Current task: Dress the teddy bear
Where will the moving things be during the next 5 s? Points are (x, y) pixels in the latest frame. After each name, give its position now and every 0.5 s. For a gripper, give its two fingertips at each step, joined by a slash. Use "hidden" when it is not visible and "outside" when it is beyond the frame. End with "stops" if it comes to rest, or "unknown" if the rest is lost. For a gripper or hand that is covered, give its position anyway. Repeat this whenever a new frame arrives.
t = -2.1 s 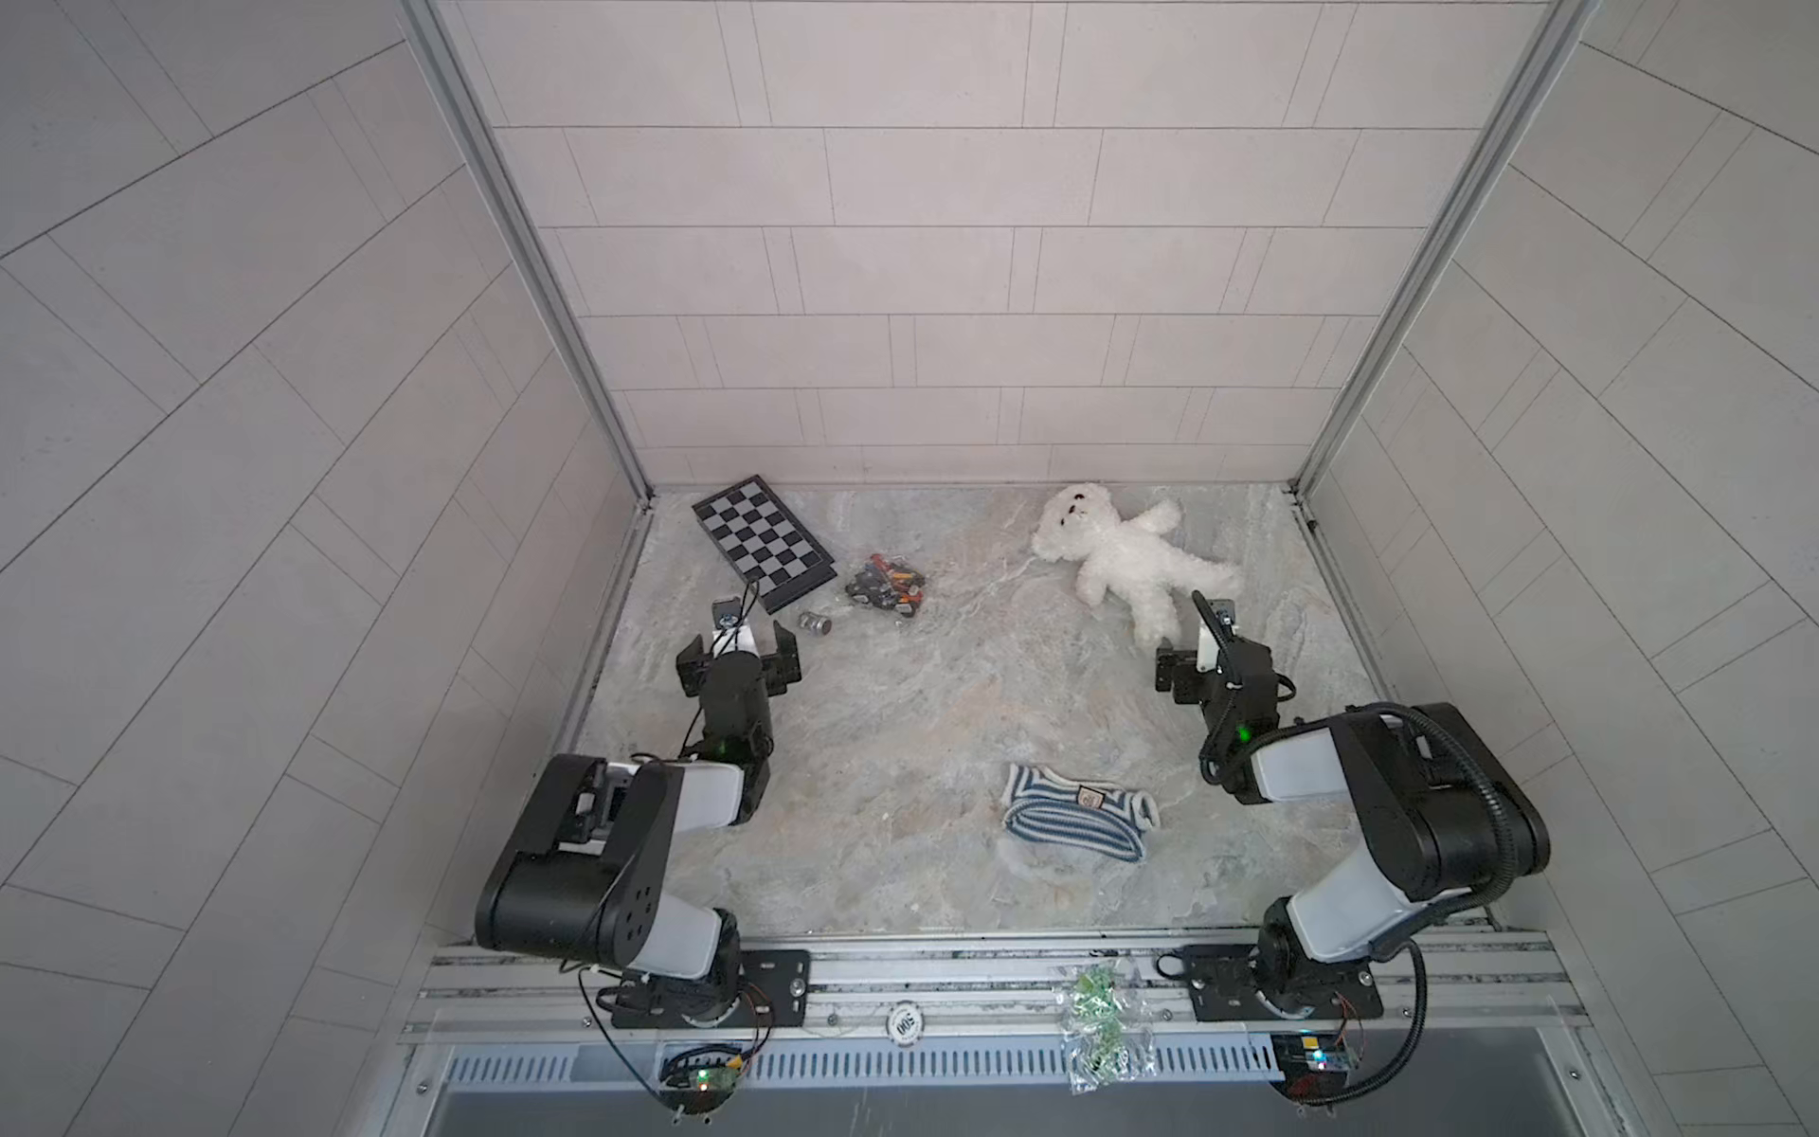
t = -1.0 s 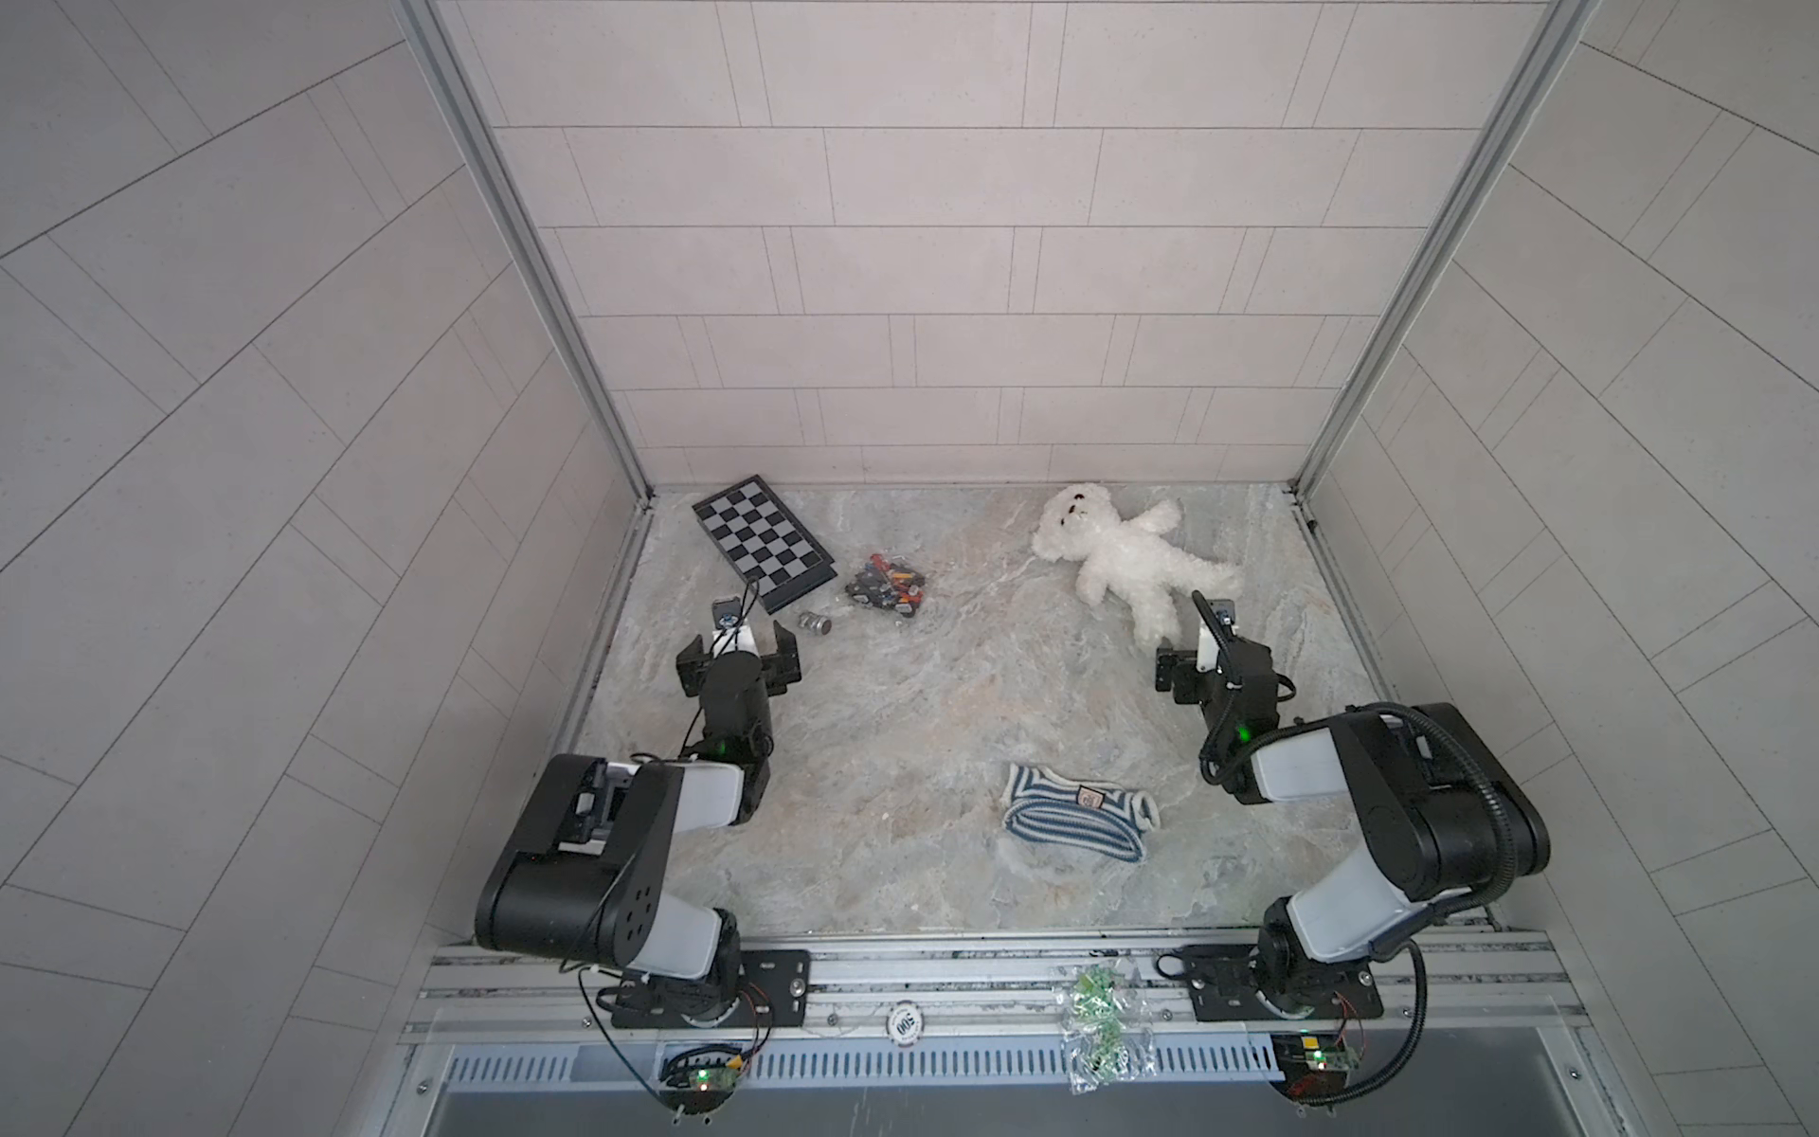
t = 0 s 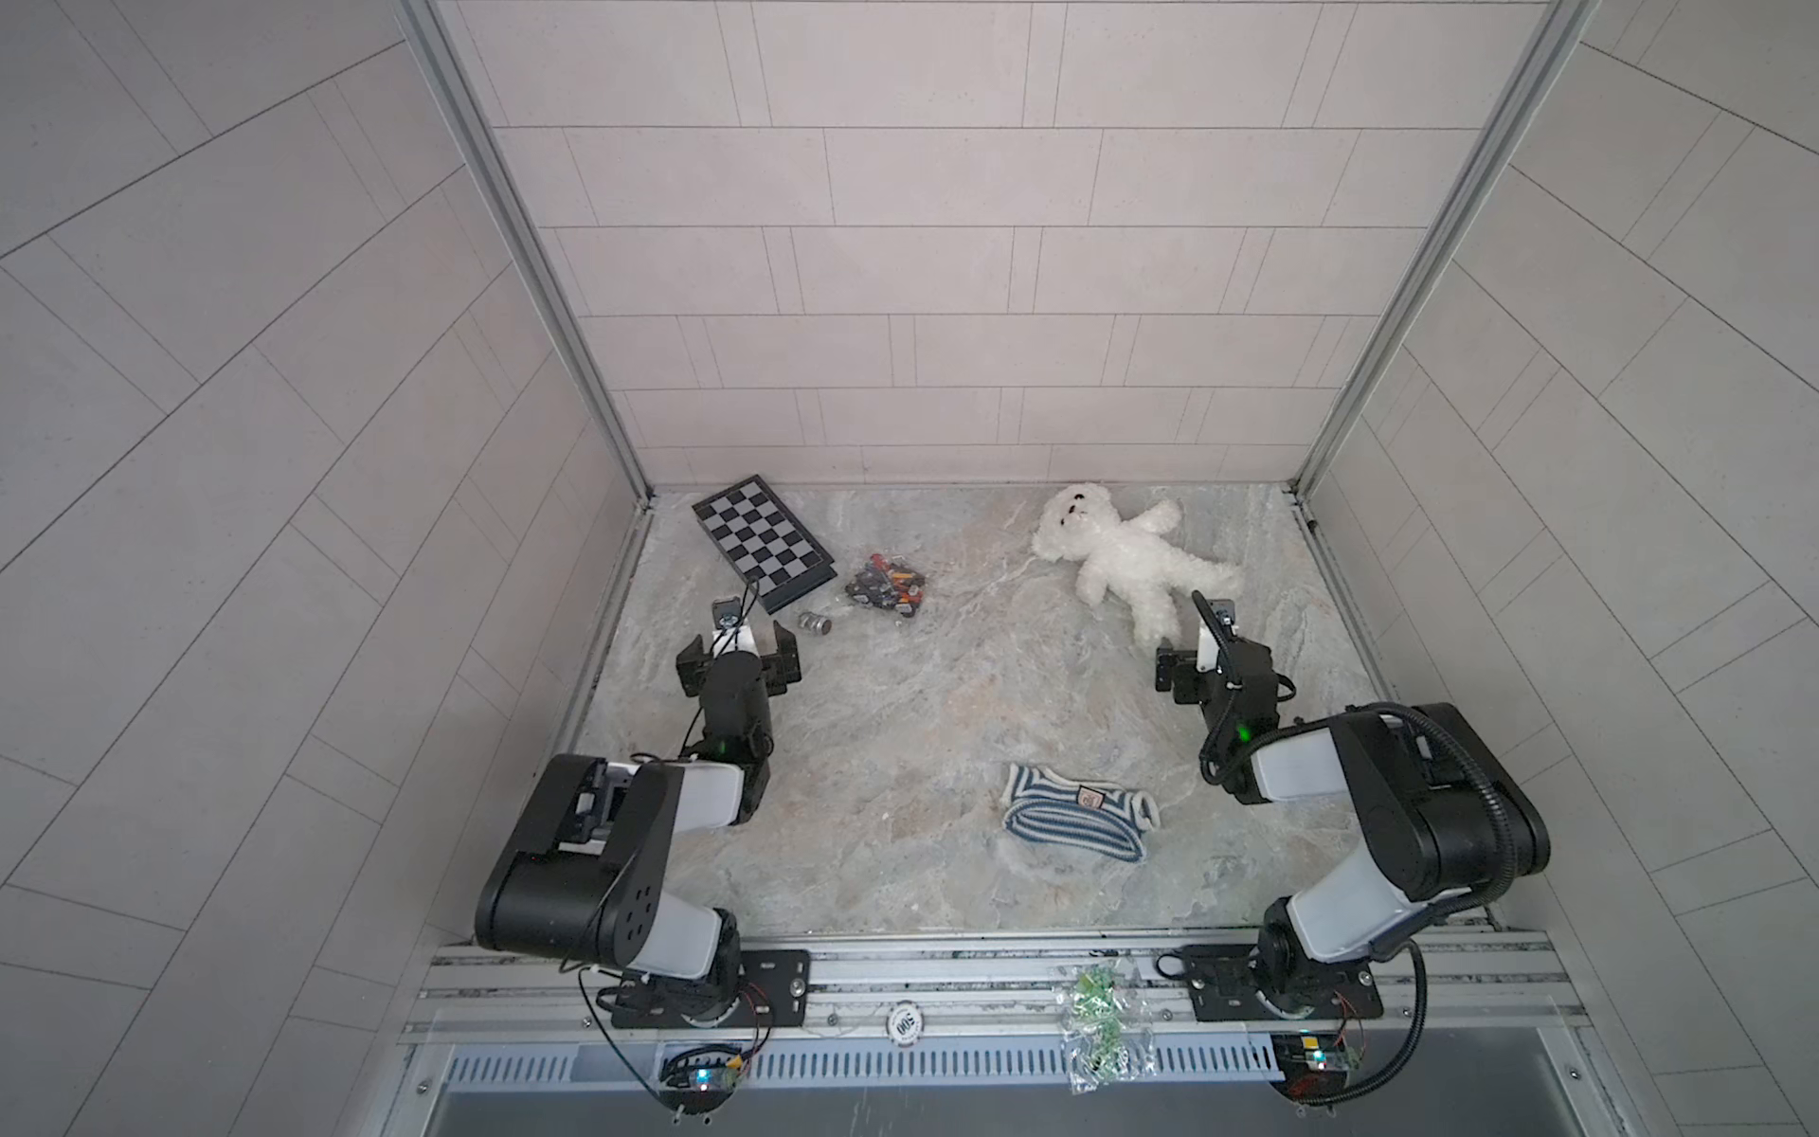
white teddy bear: (1131, 557) (1131, 557) (1131, 557) (1131, 557) (1131, 557) (1131, 557) (1131, 557) (1123, 559) (1073, 579) (1007, 605) (987, 613)
left gripper: (696, 637)/(779, 623) (696, 637)/(779, 623) (695, 635)/(777, 621) (709, 621)/(796, 607) (772, 609)/(854, 601) (866, 619)/(932, 620) (900, 631)/(963, 635) (894, 626)/(956, 631) (867, 621)/(931, 621) (868, 624)/(929, 623) (912, 627)/(962, 632)
right gripper: (1163, 642)/(1233, 637) (1163, 642)/(1233, 637) (1166, 637)/(1237, 633) (1174, 624)/(1245, 623) (1165, 628)/(1230, 626) (1138, 628)/(1189, 623) (1136, 598)/(1173, 588) (1129, 600)/(1154, 590) (1077, 616)/(1095, 606) (1034, 640)/(1055, 627) (1046, 642)/(1078, 623)

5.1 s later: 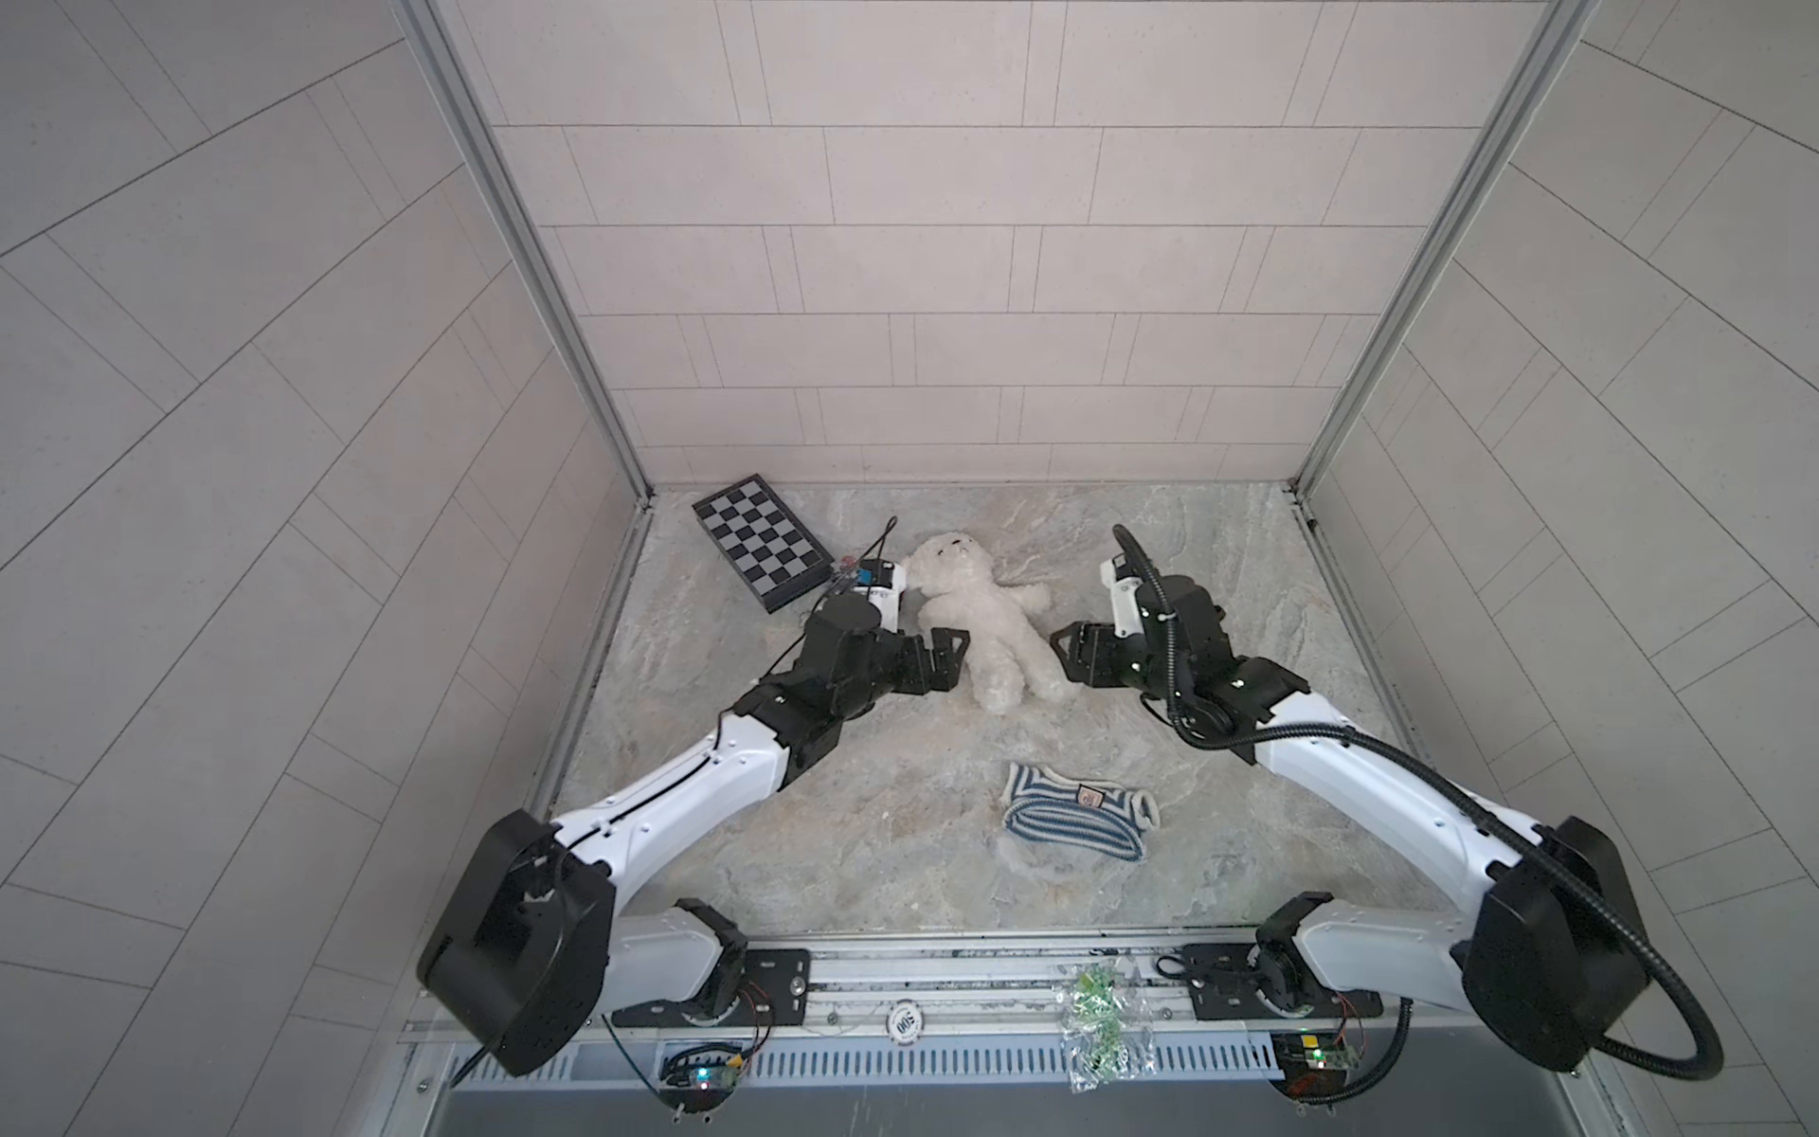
white teddy bear: (983, 614) (964, 618) (945, 622) (929, 625) stops
blue and white striped sweater: (1077, 813) (1077, 813) (1077, 813) (1077, 813) (1077, 813) (1077, 813) (1076, 812) (1073, 785) (1072, 744) stops
left gripper: (921, 628)/(969, 634) (906, 636)/(946, 643) (890, 644)/(923, 652) (885, 652)/(911, 661) (918, 659)/(946, 671) (918, 655)/(948, 667) (911, 652)/(942, 663) (906, 649)/(937, 661) (917, 642)/(950, 653) (930, 629)/(966, 637) (919, 652)/(949, 659)
right gripper: (1049, 642)/(1083, 623) (1049, 679)/(1083, 658) (1049, 716)/(1083, 694) (1046, 749)/(1079, 726) (1029, 767)/(1057, 748) (1035, 776)/(1056, 761) (1043, 778)/(1054, 767) (1053, 749)/(1061, 740) (1063, 700)/(1075, 688) (1065, 683)/(1086, 663) (1072, 677)/(1100, 657)

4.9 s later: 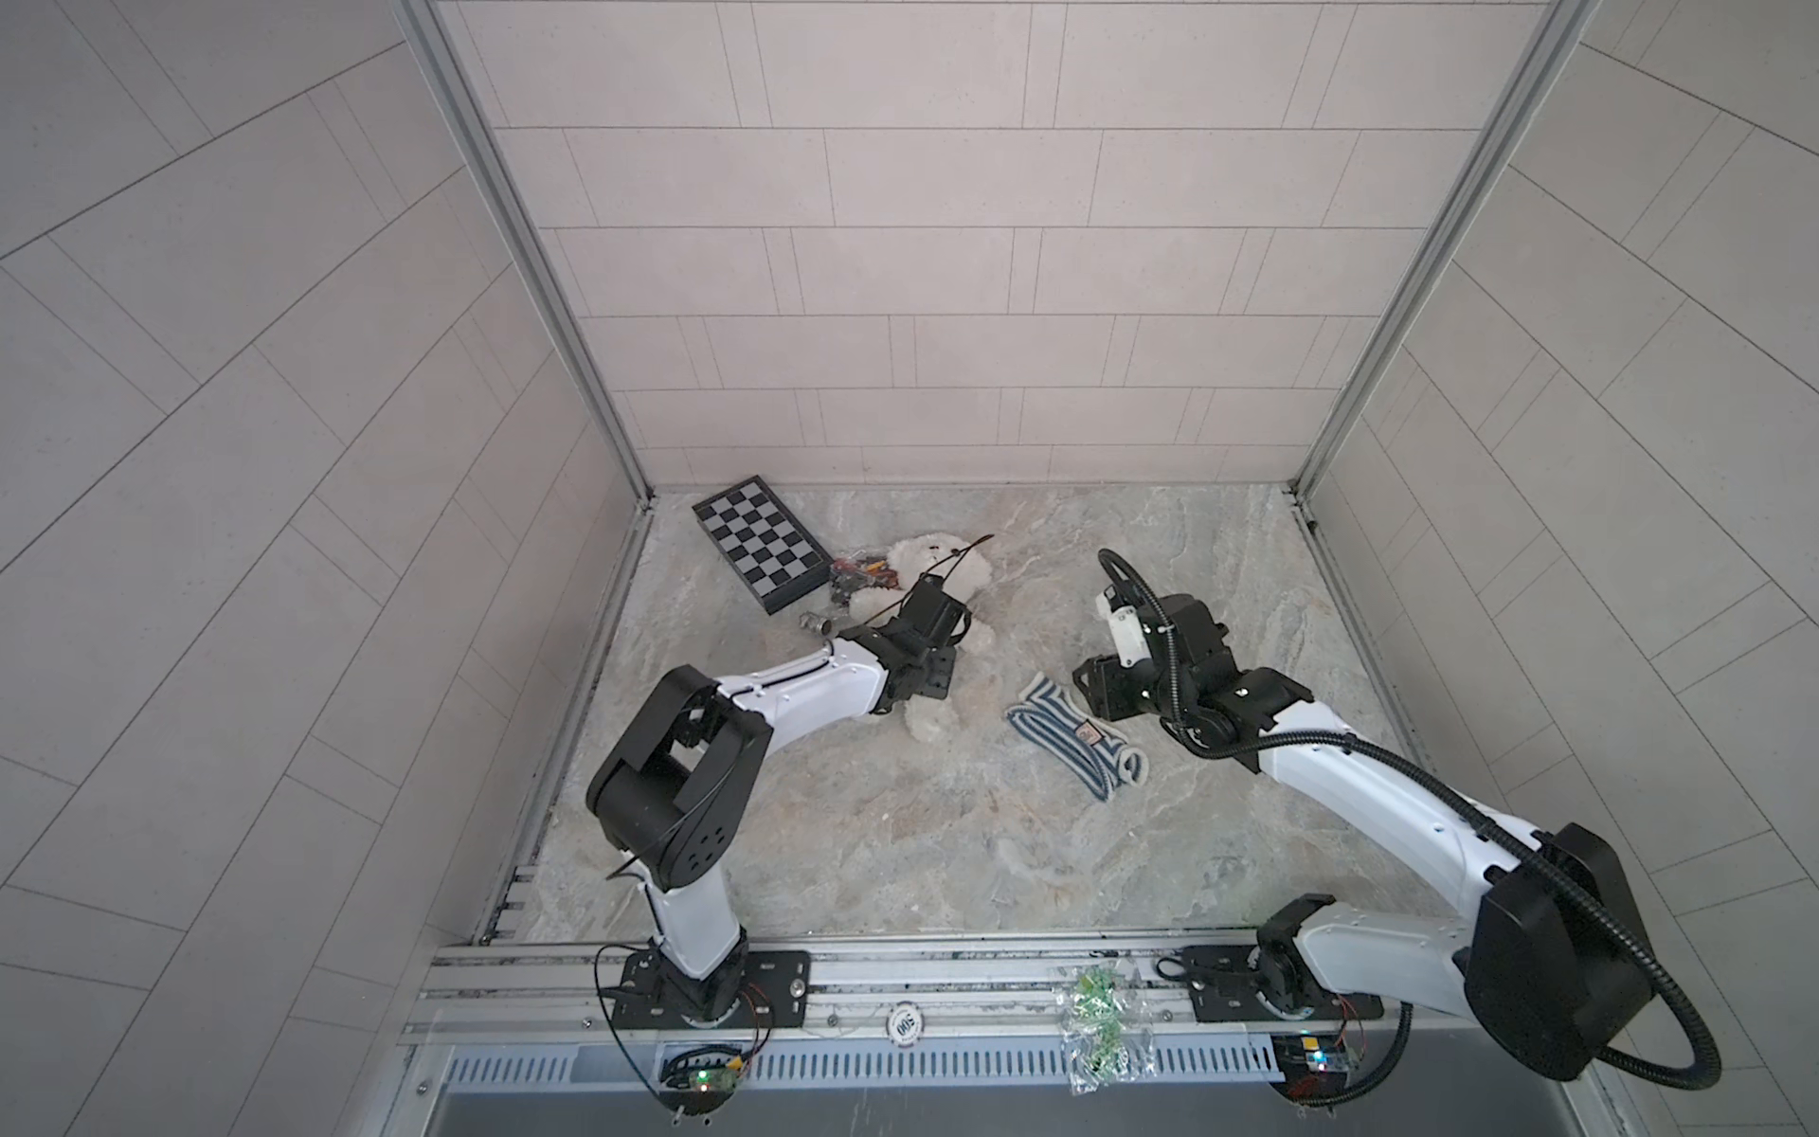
white teddy bear: (924, 623) (918, 665) (907, 696) (907, 695) (900, 691) (884, 685) (882, 718) (875, 725) (882, 735) (912, 783) (923, 802)
left gripper: (921, 642)/(955, 651) (909, 688)/(927, 694) (897, 703)/(922, 710) (904, 671)/(939, 679) (896, 677)/(922, 684) (875, 691)/(890, 696) (868, 727)/(885, 732) (861, 733)/(878, 739) (866, 742)/(883, 749) (905, 787)/(919, 798) (928, 791)/(949, 810)
right gripper: (1072, 677)/(1100, 657) (1074, 679)/(1103, 659) (1071, 686)/(1099, 666) (1069, 696)/(1097, 677) (1069, 716)/(1093, 696) (1054, 742)/(1077, 722) (1055, 748)/(1074, 728) (1058, 747)/(1074, 731) (1063, 743)/(1074, 731) (1080, 733)/(1089, 721) (1085, 728)/(1094, 717)

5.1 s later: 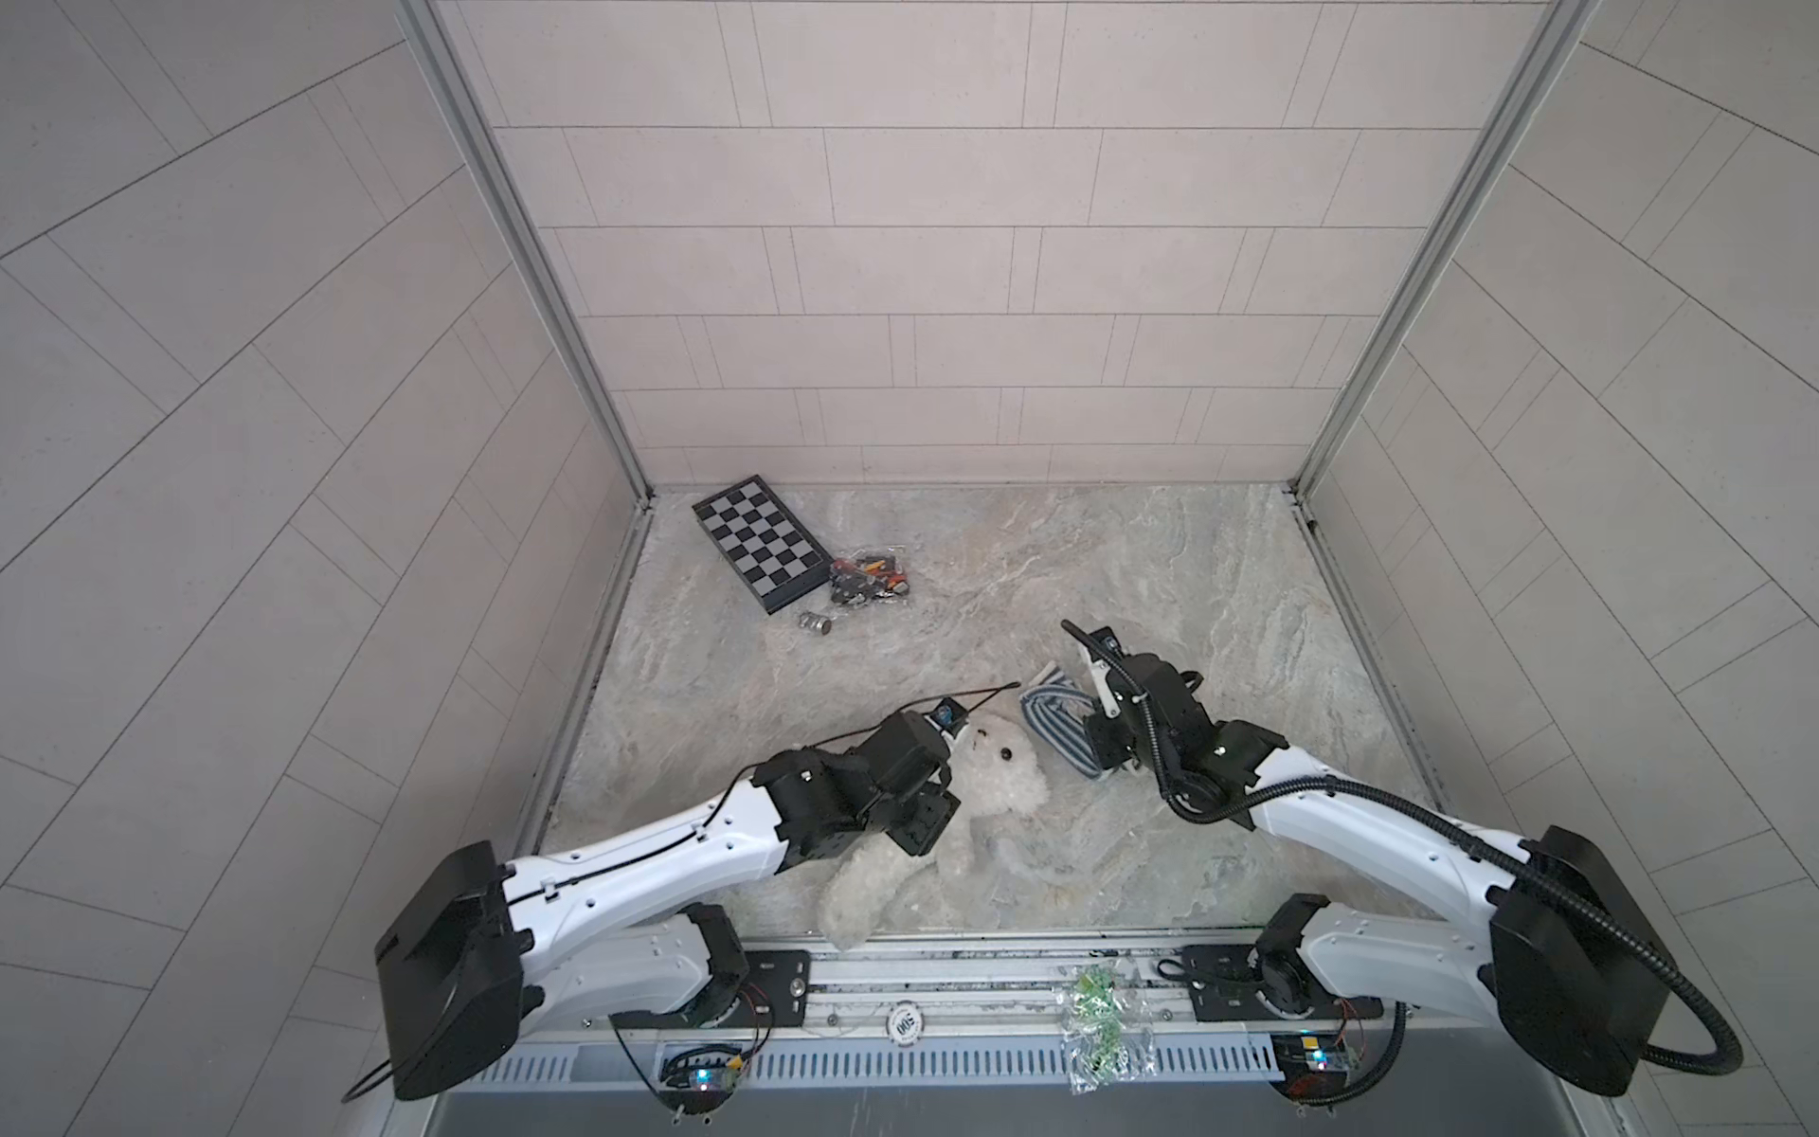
white teddy bear: (924, 804) (924, 804) (924, 804) (927, 810) (942, 831) (962, 834) (961, 810) (961, 799) (961, 792) (957, 789) (946, 780)
blue and white striped sweater: (1074, 725) (1074, 728) (1072, 728) (1069, 729) (1068, 734) (1063, 736) (1059, 732) (1052, 725) (1045, 719) (1038, 711) (1024, 699)
left gripper: (932, 790)/(955, 810) (938, 753)/(964, 773) (938, 762)/(958, 779) (945, 779)/(958, 791) (953, 816)/(965, 828) (971, 817)/(982, 829) (972, 786)/(983, 798) (968, 764)/(980, 775) (965, 756)/(976, 767) stops
right gripper: (1086, 728)/(1094, 716) (1088, 733)/(1097, 722) (1088, 733)/(1097, 722) (1086, 735)/(1095, 723) (1087, 736)/(1095, 724) (1080, 721)/(1087, 711) (1070, 724)/(1079, 715) (1069, 732)/(1077, 724) (1052, 743)/(1060, 733) (1023, 746)/(1032, 736) (1001, 742)/(1010, 733)

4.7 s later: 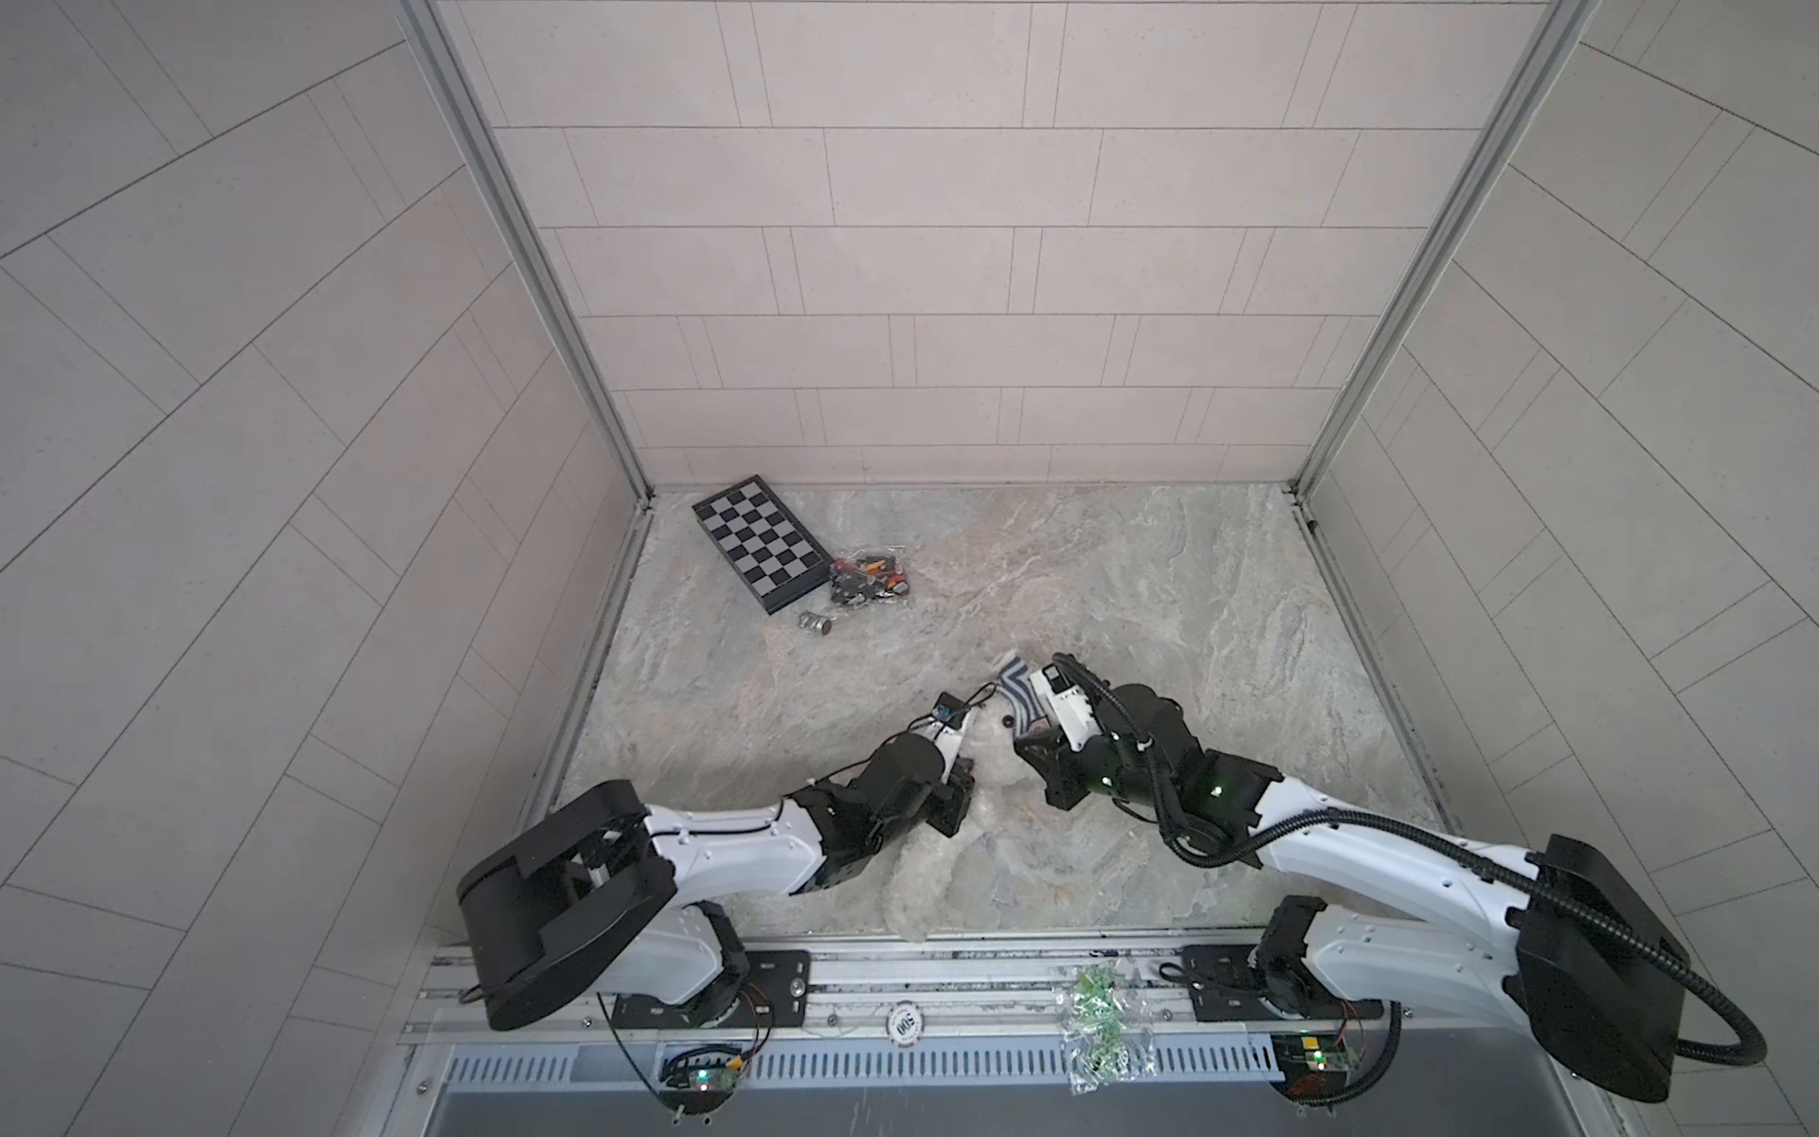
white teddy bear: (955, 787) (940, 775) (922, 761) (914, 754) (914, 757) (917, 759) (918, 759) (921, 756) (928, 749) (964, 718) (977, 711)
blue and white striped sweater: (1034, 708) (1017, 693) (999, 664) (992, 653) (995, 661) (999, 669) (1000, 671) (1001, 675) (1003, 686) (1033, 692) (1042, 694)
left gripper: (961, 756)/(972, 767) (946, 746)/(960, 755) (926, 723)/(942, 734) (913, 713)/(930, 725) (911, 717)/(928, 728) (914, 721)/(931, 732) (915, 722)/(932, 733) (918, 722)/(934, 734) (925, 722)/(940, 736) (931, 711)/(957, 727) (928, 674)/(958, 686)
right gripper: (1012, 745)/(1020, 736) (994, 740)/(1003, 731) (974, 739)/(989, 723) (1012, 661)/(1033, 642) (1019, 627)/(1037, 613) (990, 655)/(1004, 642) (989, 663)/(1000, 653) (989, 667)/(998, 659) (989, 680)/(998, 671) (1023, 682)/(1032, 674) (1043, 694)/(1052, 683)

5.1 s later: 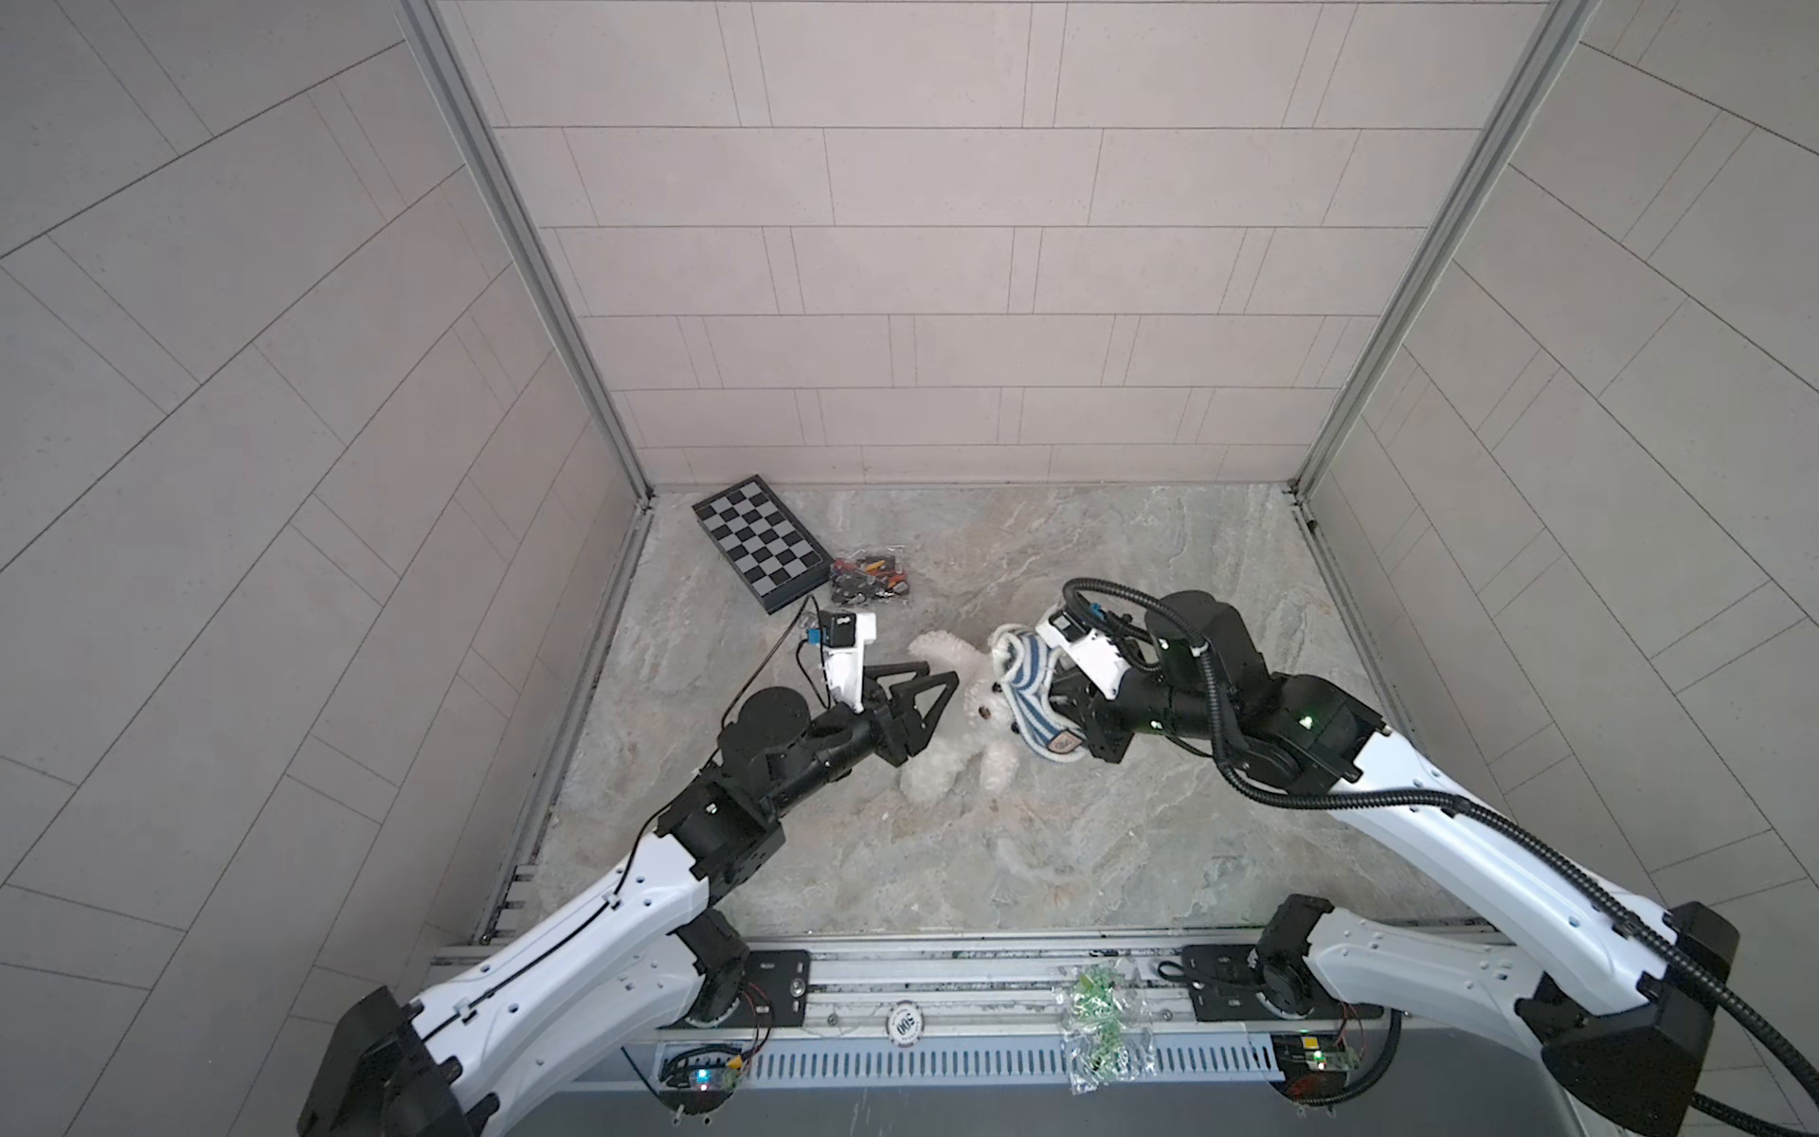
white teddy bear: (978, 711) (978, 711) (978, 711) (981, 716) (985, 726) (986, 728) (986, 728) (990, 714) (1000, 680) (1009, 658) (1015, 655)
blue and white striped sweater: (1043, 694) (1037, 702) (1037, 702) (1033, 708) (1025, 717) (1023, 719) (1023, 719) (1025, 707) (1029, 677) (1034, 659) (1041, 657)
left gripper: (927, 665)/(958, 677) (981, 671)/(989, 682) (983, 676)/(989, 685) (973, 691)/(979, 700) (956, 714)/(961, 725) (949, 719)/(955, 730) (946, 719)/(951, 728) (958, 719)/(967, 729) (993, 719)/(1011, 732) (1019, 718)/(1038, 731) (1030, 715)/(1040, 725)

